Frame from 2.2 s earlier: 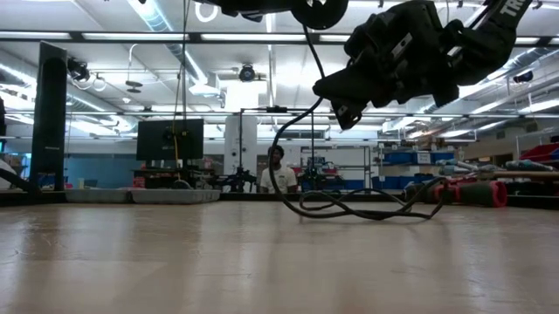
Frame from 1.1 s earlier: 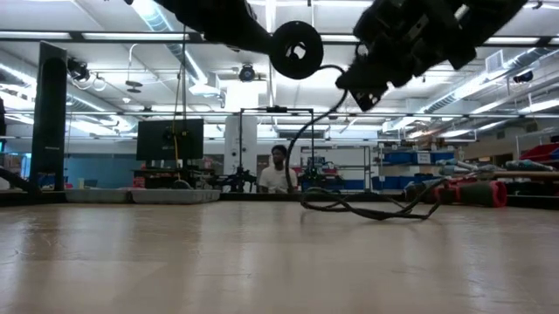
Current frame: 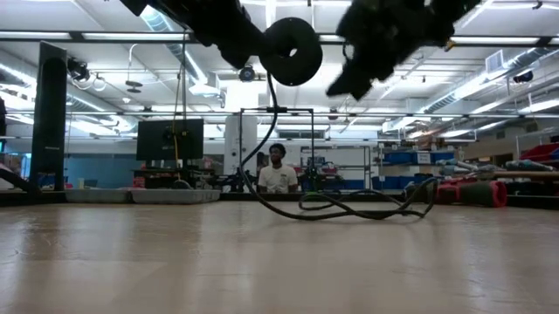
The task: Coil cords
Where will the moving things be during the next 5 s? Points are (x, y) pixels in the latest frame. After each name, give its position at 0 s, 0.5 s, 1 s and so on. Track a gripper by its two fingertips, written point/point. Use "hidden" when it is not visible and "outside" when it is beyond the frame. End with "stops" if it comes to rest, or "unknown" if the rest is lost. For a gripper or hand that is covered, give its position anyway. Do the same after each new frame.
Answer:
black spool: (291, 51) (307, 16) (311, 13) (313, 13) (312, 19) (310, 26) (300, 35) (292, 47) (285, 58) (285, 58) (300, 51)
black cord: (328, 192) (330, 188) (332, 188) (333, 188) (332, 190) (332, 190) (341, 189) (346, 179) (349, 166) (351, 154) (357, 150)
robot's left gripper: (274, 51)/(274, 51) (283, 14)/(283, 14) (291, 13)/(291, 13) (294, 13)/(294, 13) (295, 21)/(295, 21) (295, 25)/(295, 25) (286, 42)/(286, 42) (275, 46)/(275, 46) (275, 58)/(275, 58) (269, 58)/(269, 58) (283, 53)/(283, 53)
robot's right gripper: (331, 87)/(328, 92) (315, 130)/(312, 135) (286, 109)/(281, 120) (281, 113)/(278, 119) (286, 122)/(286, 123) (288, 124)/(288, 124) (310, 112)/(310, 112) (326, 85)/(326, 85) (338, 50)/(338, 50) (327, 26)/(327, 26) (319, 28)/(319, 28)

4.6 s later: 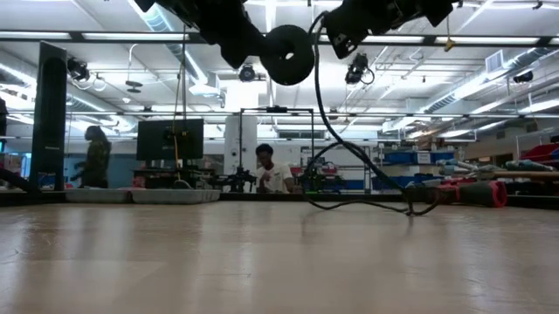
black spool: (287, 55) (303, 51) (306, 36) (318, 24) (329, 13) (337, 4) (326, 8) (315, 10) (315, 17) (315, 28) (316, 28)
black cord: (351, 151) (358, 150) (332, 190) (331, 188) (331, 186) (329, 185) (326, 188) stops
robot's left gripper: (272, 53)/(272, 53) (284, 48)/(284, 48) (284, 34)/(284, 34) (286, 34)/(286, 34) (318, 5)/(318, 5) outside (314, 3)/(314, 3) (303, 7)/(303, 7) (303, 14)/(303, 14) (306, 30)/(306, 30) (305, 35)/(305, 35)
robot's right gripper: (326, 24)/(326, 24) (319, 32)/(319, 32) (319, 37)/(319, 37) (333, 87)/(330, 92) (336, 87)/(332, 93) (334, 129)/(330, 136) (345, 123)/(340, 133) (332, 138)/(327, 147) (306, 148)/(300, 156) (311, 129)/(304, 138) (299, 121)/(293, 128)

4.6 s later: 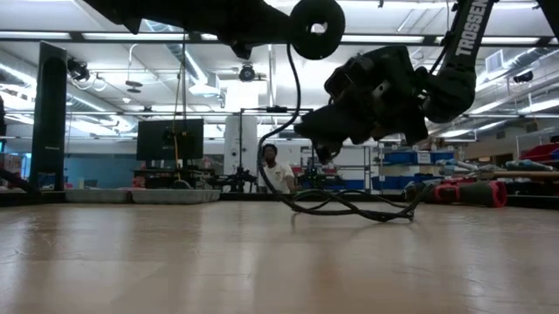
black spool: (316, 28) (316, 28) (316, 27) (311, 29) (294, 42) (278, 53) (279, 57) (281, 69) (283, 80) (295, 61) (307, 42)
black cord: (326, 189) (327, 189) (328, 189) (328, 189) (331, 189) (336, 188) (337, 187) (335, 184) (334, 181) (326, 178) (319, 175)
robot's left gripper: (306, 31)/(306, 31) (305, 36)/(305, 36) (306, 33)/(306, 33) (305, 33)/(305, 33) (276, 39)/(276, 39) (265, 52)/(265, 52) (262, 57)/(262, 57) (261, 69)/(261, 69) (267, 70)/(267, 70) (271, 55)/(271, 55) (288, 27)/(288, 27)
robot's right gripper: (303, 122)/(297, 130) (299, 120)/(293, 128) (290, 115)/(284, 122) (287, 121)/(286, 121) (304, 119)/(304, 120) (317, 103)/(317, 103) (323, 91)/(322, 93) (328, 78)/(327, 79) (328, 75)/(327, 76) (315, 72)/(315, 73) (297, 44)/(296, 44)

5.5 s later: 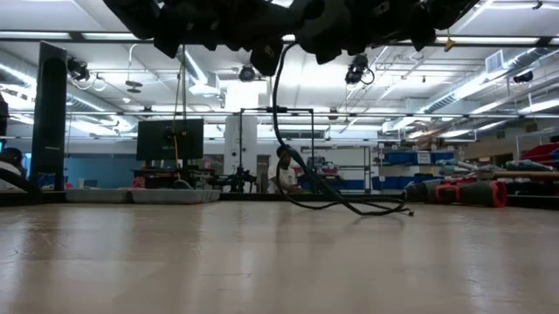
black spool: (321, 21) (325, 10) (328, 1) (328, 1) (328, 1) (328, 1) (328, 0) (328, 0) (328, 2) stops
black cord: (314, 172) (323, 159) (330, 149) (331, 146) (328, 146) (324, 146) (319, 146) (318, 152) (317, 159) stops
robot's left gripper: (303, 18)/(303, 18) outside outside outside outside outside outside outside outside outside outside
robot's right gripper: (299, 38)/(298, 39) (301, 29)/(296, 34) (314, 46)/(309, 51) (320, 53)/(315, 59) (314, 61)/(311, 66) (308, 60)/(306, 65) (306, 61)/(304, 66) (306, 68)/(306, 68) (313, 91)/(313, 91) stops

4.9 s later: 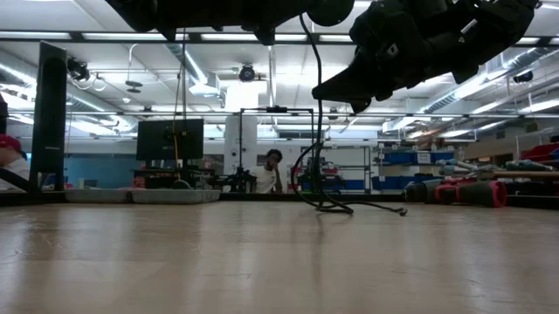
black spool: (329, 5) (330, 5) (330, 5) (326, 13) (314, 45) (305, 50) (297, 51) (295, 55) (301, 48) (328, 42) (331, 11)
black cord: (318, 162) (318, 162) (318, 162) (320, 165) (339, 169) (348, 166) (354, 163) (345, 153) (323, 136) (310, 142) (314, 129)
robot's left gripper: outside outside outside (317, 6)/(317, 6) (301, 51)/(301, 51) (290, 44)/(290, 44) (285, 48)/(285, 48) (279, 51)/(279, 51) (285, 44)/(285, 44) (313, 40)/(313, 40) outside
robot's right gripper: (315, 95)/(315, 95) (314, 93)/(314, 93) (314, 94)/(314, 94) (318, 99)/(318, 99) (339, 89)/(339, 89) (357, 98)/(357, 98) (357, 76)/(357, 76) (346, 53)/(346, 53) (330, 38)/(330, 38) (314, 47)/(314, 47) (313, 33)/(310, 36)

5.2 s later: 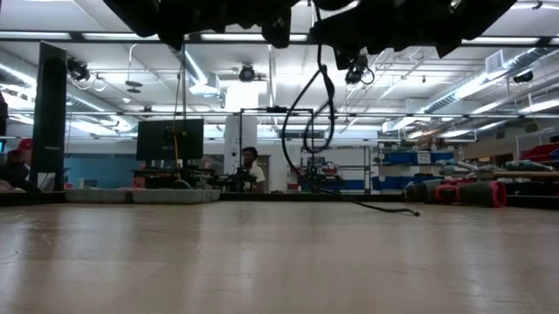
black cord: (315, 125) (305, 127) (294, 129) (289, 133) (288, 135) (287, 136) (290, 131) (292, 125) (292, 120) (292, 116) (293, 113)
robot's right gripper: (315, 30)/(312, 34) (318, 39)/(316, 42) (306, 73)/(304, 76) (310, 97)/(308, 99) (317, 101)/(314, 104) (323, 109)/(319, 109) (321, 92)/(318, 86) (317, 81)/(315, 74) (315, 78)/(313, 71) (305, 75)/(303, 69) (305, 80)/(305, 80)

